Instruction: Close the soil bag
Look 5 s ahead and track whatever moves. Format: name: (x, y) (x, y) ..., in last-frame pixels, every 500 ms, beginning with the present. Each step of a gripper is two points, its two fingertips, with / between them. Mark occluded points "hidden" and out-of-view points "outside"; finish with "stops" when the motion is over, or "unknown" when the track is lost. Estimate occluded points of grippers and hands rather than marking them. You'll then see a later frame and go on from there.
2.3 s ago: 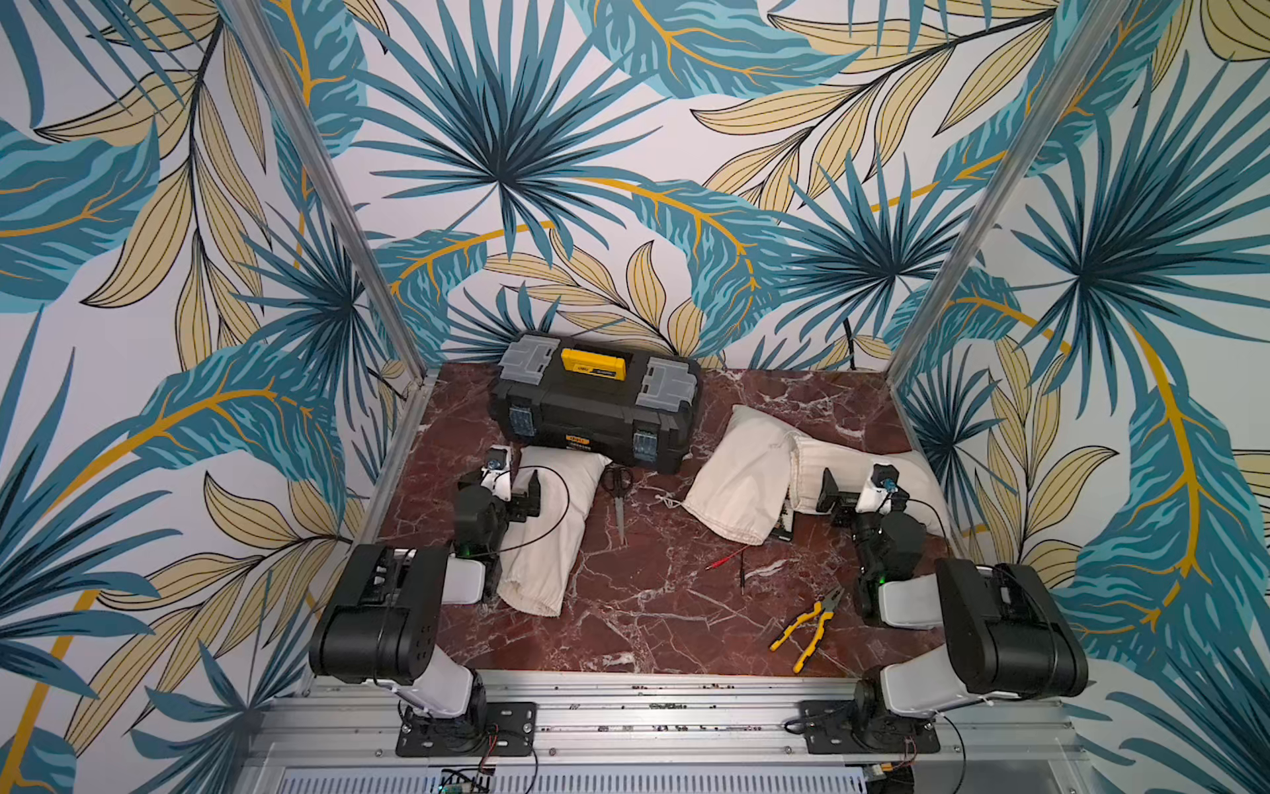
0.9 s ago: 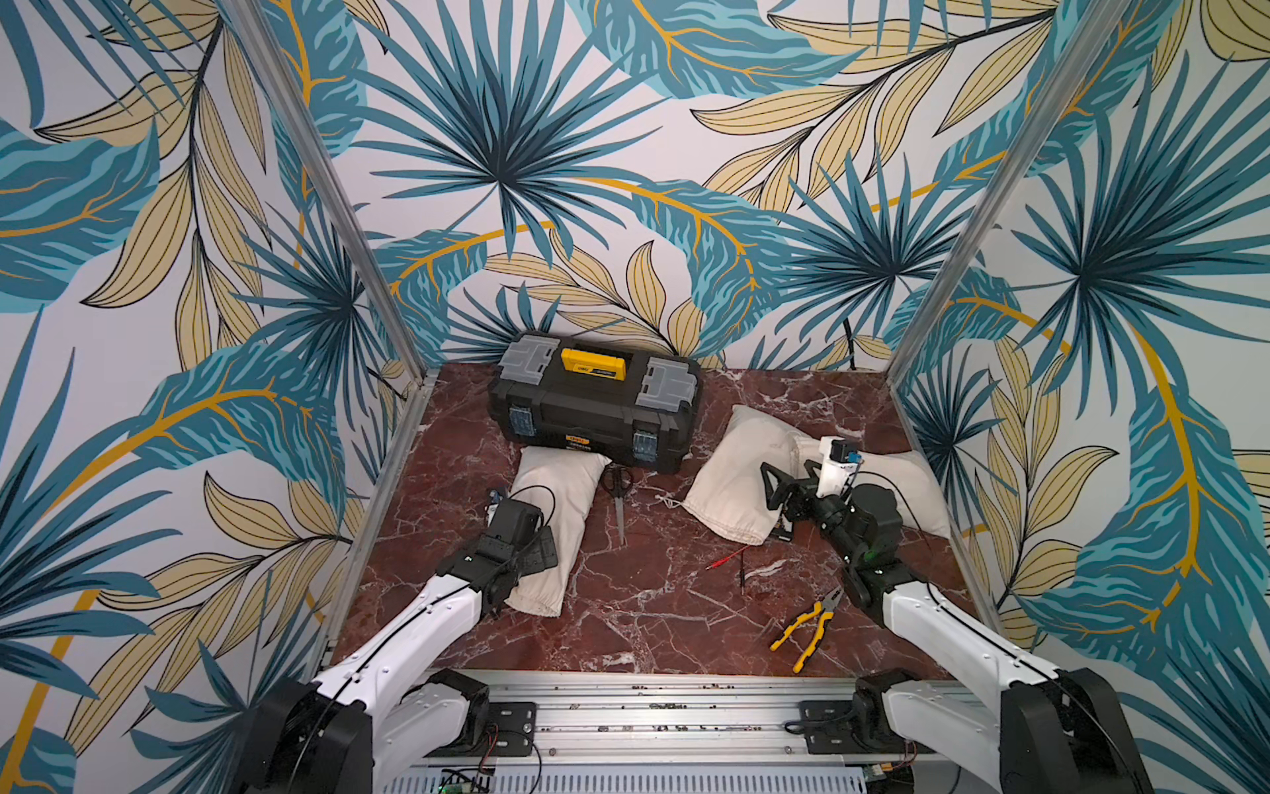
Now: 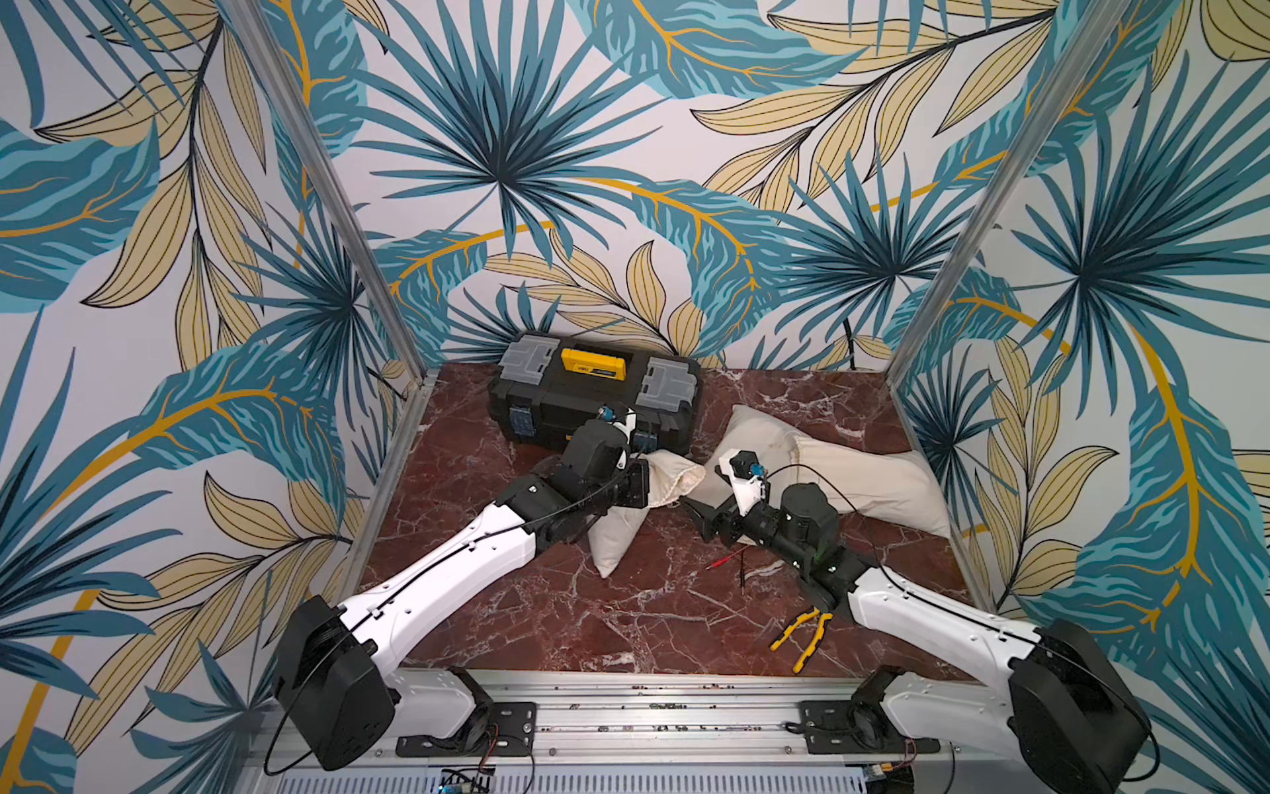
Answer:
robot's left gripper: (647, 473)/(648, 473) (652, 473)/(653, 473) (648, 472)/(655, 473) (585, 471)/(621, 481) (634, 487)/(666, 497) (663, 479)/(668, 480) (612, 469)/(612, 469) (627, 421)/(627, 421) (625, 424)/(625, 424) (612, 435)/(612, 435) (599, 436)/(599, 436)
robot's right gripper: (683, 499)/(716, 471) (679, 509)/(708, 459) (663, 498)/(668, 481) (664, 461)/(665, 460) (658, 452)/(658, 450) (657, 451)/(658, 450) (671, 448)/(672, 445) (664, 432)/(685, 391) (617, 464)/(625, 433) (620, 431)/(621, 430) (662, 433)/(670, 424)

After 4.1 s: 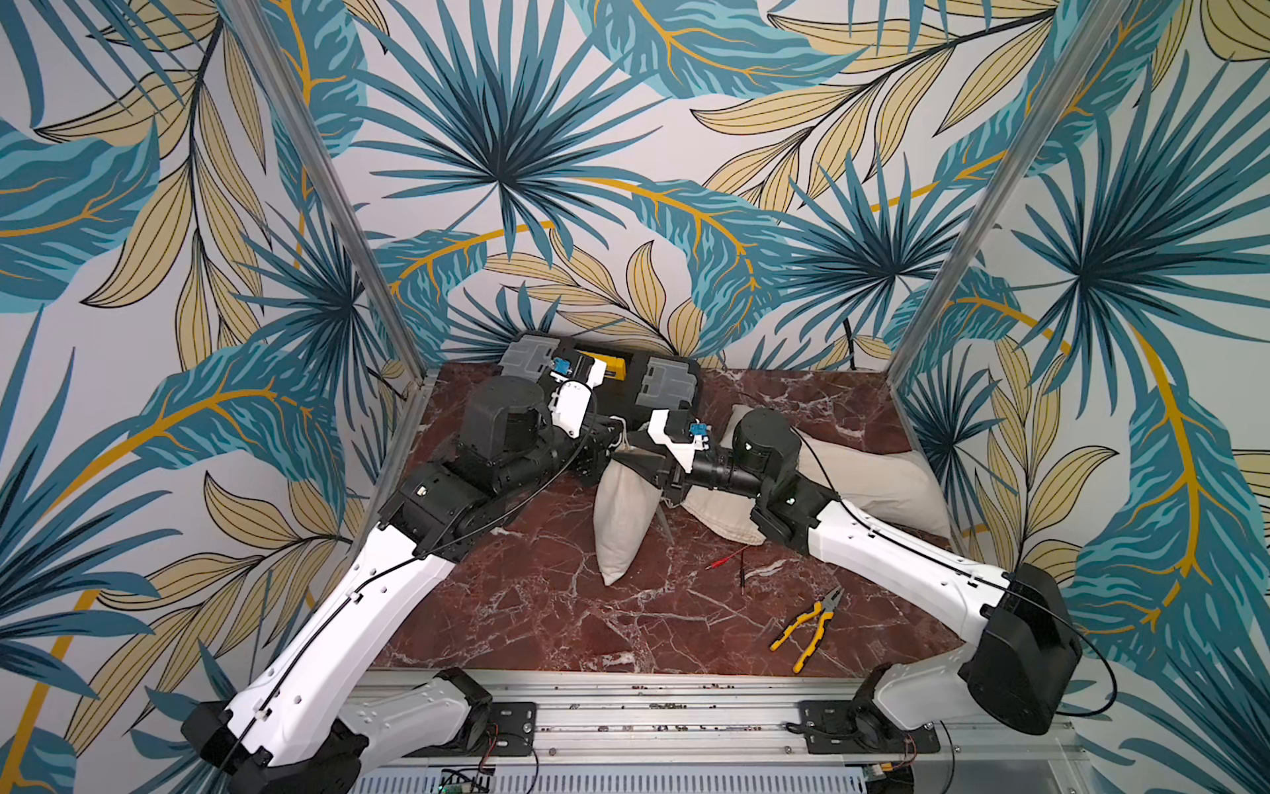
cream drawstring cloth bag: (625, 512) (637, 503) (648, 494) (650, 496) (645, 509) (643, 512) (643, 509) (646, 506) (650, 502) (652, 488) (718, 495)
robot's left gripper: (624, 426)/(624, 426) (611, 435)/(611, 435) (599, 438)/(599, 438) (597, 429)/(597, 429) (593, 419)/(593, 419) (586, 417)/(586, 417) (582, 422)/(582, 422) (572, 444)/(572, 444) (570, 442)/(570, 442) (568, 429)/(568, 429) (607, 396)/(607, 396)
robot's right gripper: (613, 456)/(618, 439) (624, 429)/(627, 425) (667, 430)/(675, 421) (674, 462)/(690, 437) (624, 465)/(630, 433) (628, 482)/(631, 448) (602, 466)/(602, 465) (599, 460)/(600, 455) (620, 450)/(622, 443) (640, 419)/(642, 415) (711, 405)/(714, 402)

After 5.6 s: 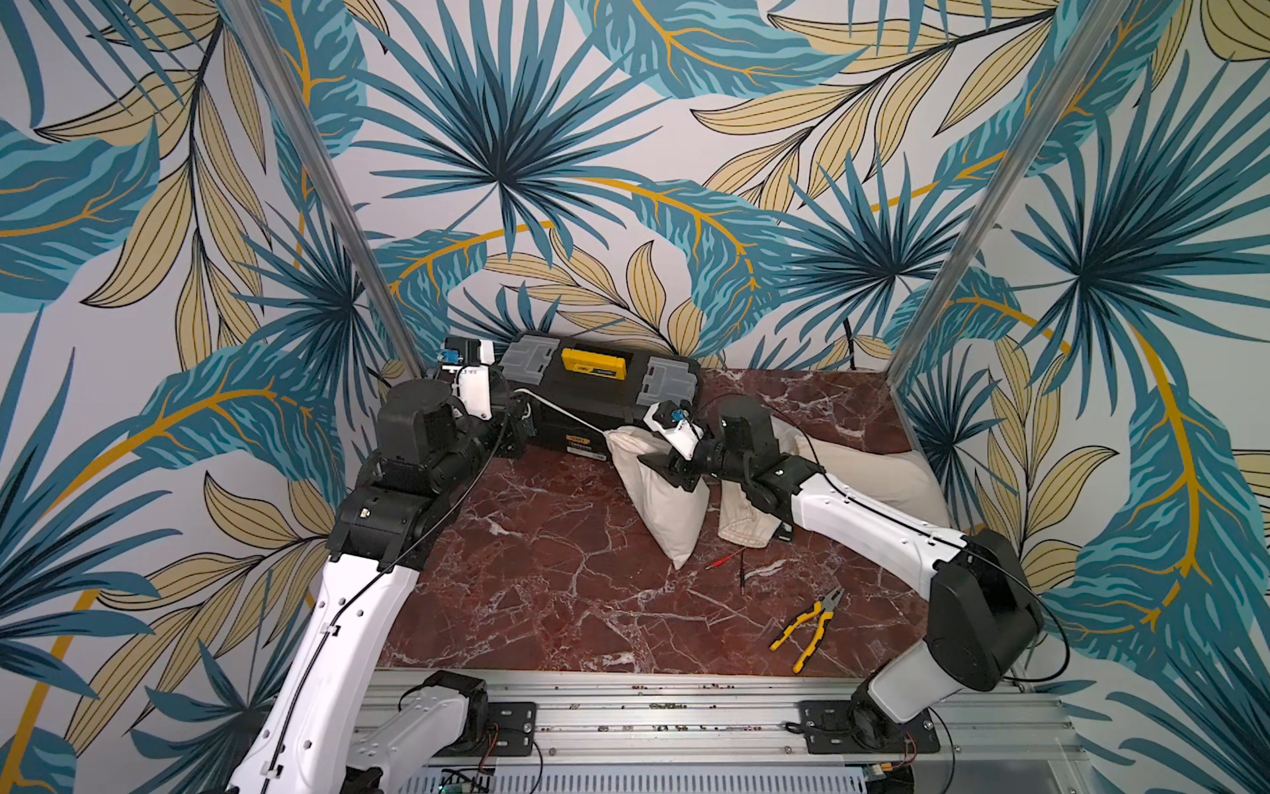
cream drawstring cloth bag: (663, 494) (643, 502) (645, 502) (647, 502) (649, 504) (615, 502) (581, 500) (551, 498) (535, 500) (520, 501) (508, 502)
robot's left gripper: (527, 396)/(527, 396) (532, 392)/(532, 392) (533, 391)/(533, 391) (531, 419)/(531, 419) (532, 421)/(532, 421) (522, 413)/(522, 413) (496, 382)/(496, 382) (410, 369)/(410, 369) (484, 476)/(528, 471) (584, 463)/(636, 479) (659, 466)/(705, 492)
robot's right gripper: (641, 459)/(654, 435) (588, 461)/(597, 423) (571, 462)/(573, 447) (597, 448)/(598, 445) (614, 453)/(618, 445) (634, 466)/(636, 463) (657, 470)/(679, 440) (717, 481)/(757, 464) (742, 504)/(773, 497) (749, 500)/(749, 500) (744, 434)/(745, 434)

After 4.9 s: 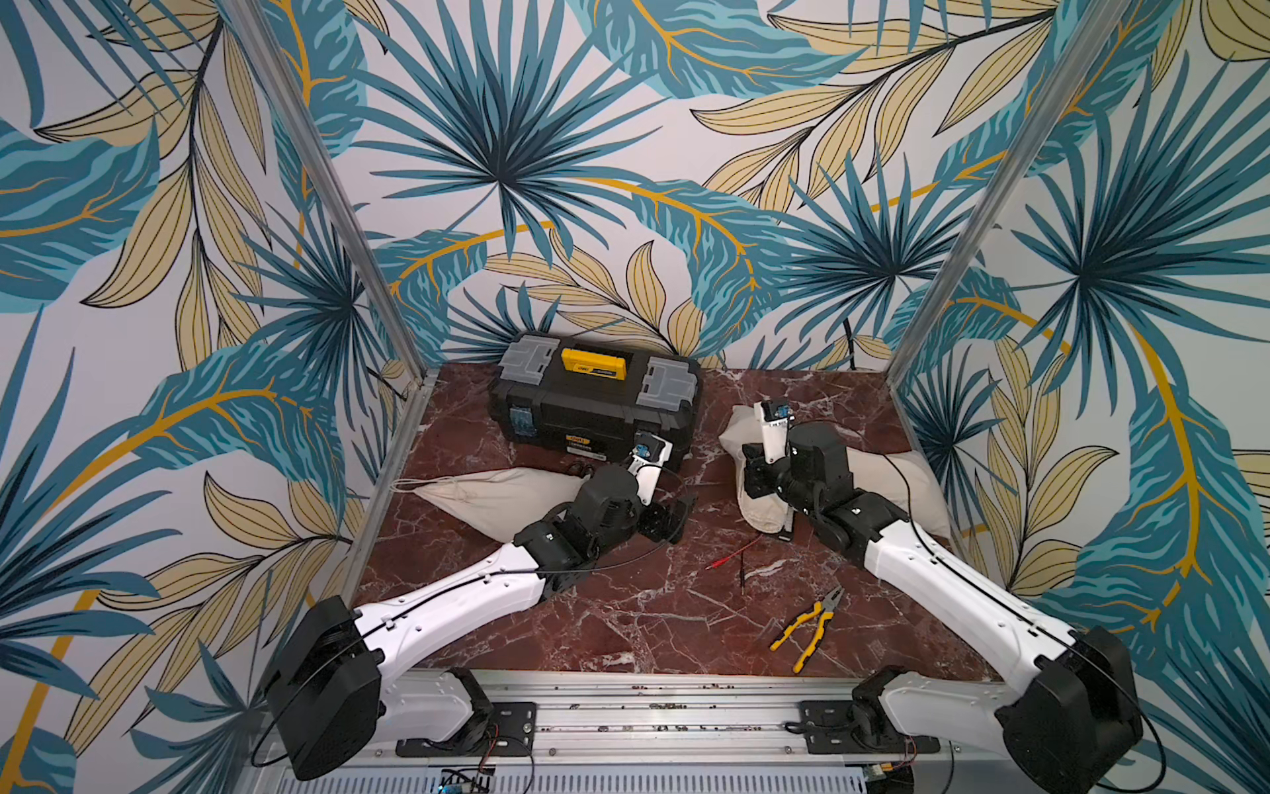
cream drawstring cloth bag: (762, 468) (756, 453) (753, 461) (738, 457) (712, 452) (649, 463) (659, 492) (665, 510) (666, 506) (664, 501) (650, 485)
black connector board: (778, 512) (778, 512) (775, 524) (774, 526) (774, 537) (776, 574) stops
red and black leads: (738, 560) (736, 570) (741, 583) (742, 586) (747, 601) (768, 653) stops
robot's left gripper: (650, 473)/(696, 498) (683, 432)/(729, 463) (690, 416)/(728, 432) (697, 425)/(711, 429) (696, 444)/(696, 444) (623, 376)/(624, 376) (608, 455)/(616, 460) (659, 403)/(690, 430) (704, 412)/(714, 419) (690, 417)/(695, 420) (663, 433)/(665, 434)
robot's right gripper: (746, 449)/(747, 449) (723, 397)/(724, 396) (701, 394)/(702, 394) (712, 370)/(713, 370) (750, 352)/(751, 351) (764, 348)/(766, 348) (710, 392)/(711, 391) (701, 373)/(701, 372) (710, 371)/(711, 370) (759, 381)/(760, 381) (802, 381)/(804, 381)

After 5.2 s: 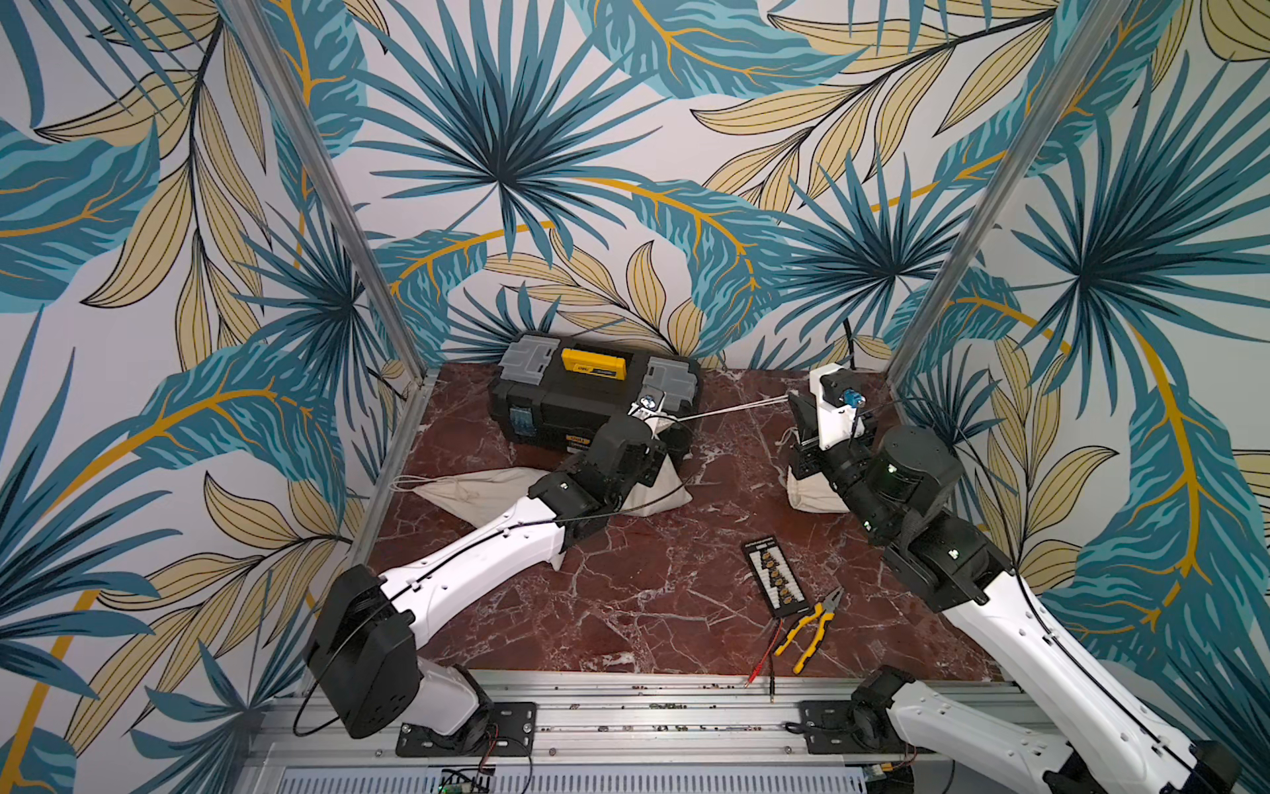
cream drawstring cloth bag: (645, 478) (621, 506) (623, 502) (623, 503) (624, 500) (637, 491) (643, 490) (645, 484) (630, 488) (606, 498) (610, 501)
robot's left gripper: (642, 431)/(644, 432) (605, 457)/(607, 457) (613, 449)/(615, 450) (614, 450)/(615, 451) (603, 451)/(616, 459) (646, 419)/(672, 444) (669, 419)/(676, 426) (637, 425)/(644, 428) (617, 428)/(625, 431) (590, 433)/(594, 435) (583, 437)/(586, 439)
robot's right gripper: (795, 395)/(797, 394) (725, 440)/(726, 440) (677, 468)/(698, 438) (653, 458)/(658, 447) (682, 438)/(683, 438) (678, 408)/(678, 408) (681, 412)/(681, 411) (715, 421)/(715, 420) (729, 428)/(730, 427) (698, 430)/(699, 428) (692, 427)/(693, 427)

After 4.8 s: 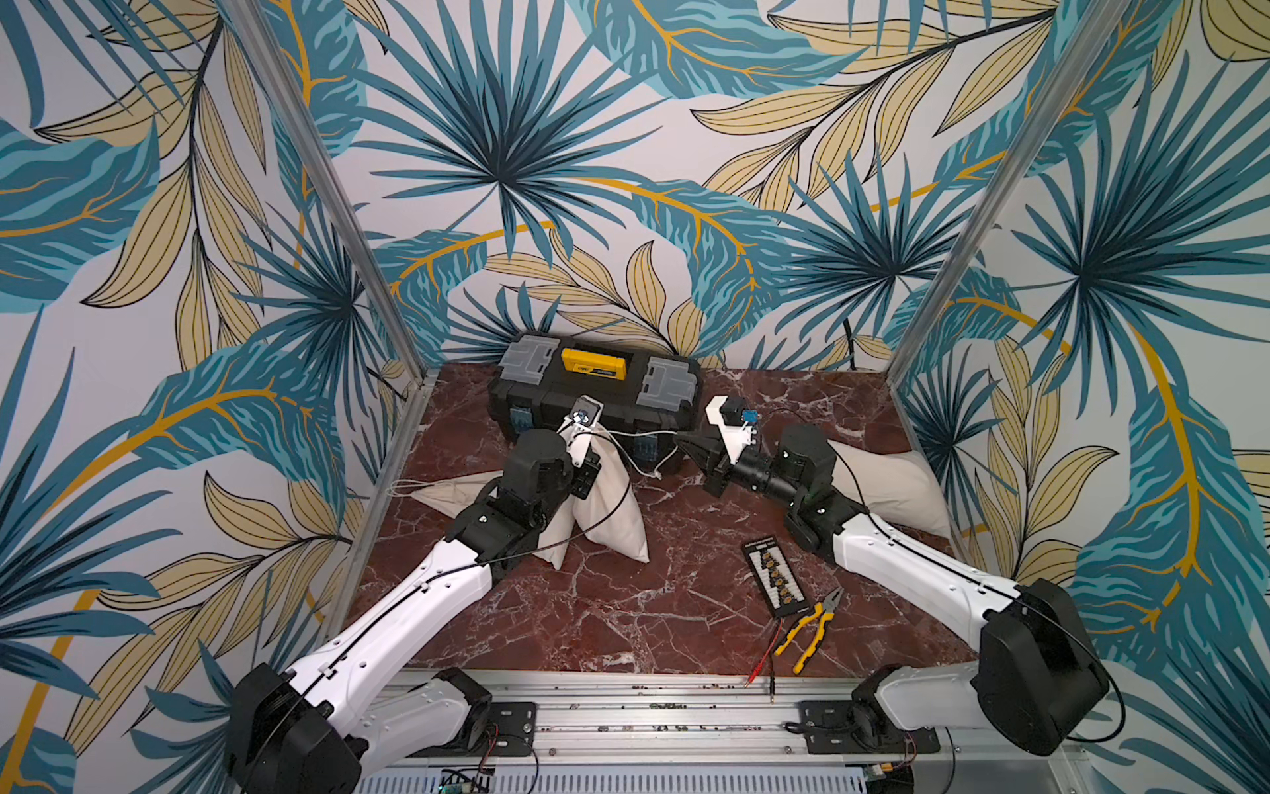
cream drawstring cloth bag: (607, 498) (615, 504) (628, 501) (641, 498) (642, 498) (643, 498) (643, 503) (640, 507) (638, 509) (639, 500) (643, 484)
robot's left gripper: (584, 434)/(588, 436) (602, 440)/(609, 443) (596, 446)/(624, 459) (655, 417)/(687, 449) (669, 425)/(695, 456) (630, 427)/(666, 466) (682, 420)/(709, 457) (697, 436)/(698, 437) (685, 442)/(687, 444) (681, 440)/(682, 442) (677, 435)/(679, 438)
robot's right gripper: (676, 438)/(677, 437) (717, 428)/(718, 427) (715, 404)/(716, 403) (709, 395)/(710, 395) (723, 394)/(723, 393) (724, 396)/(724, 396) (724, 397)/(725, 397) (740, 408)/(742, 407) (689, 477)/(722, 440) (669, 468)/(688, 447) (712, 452)/(713, 451)

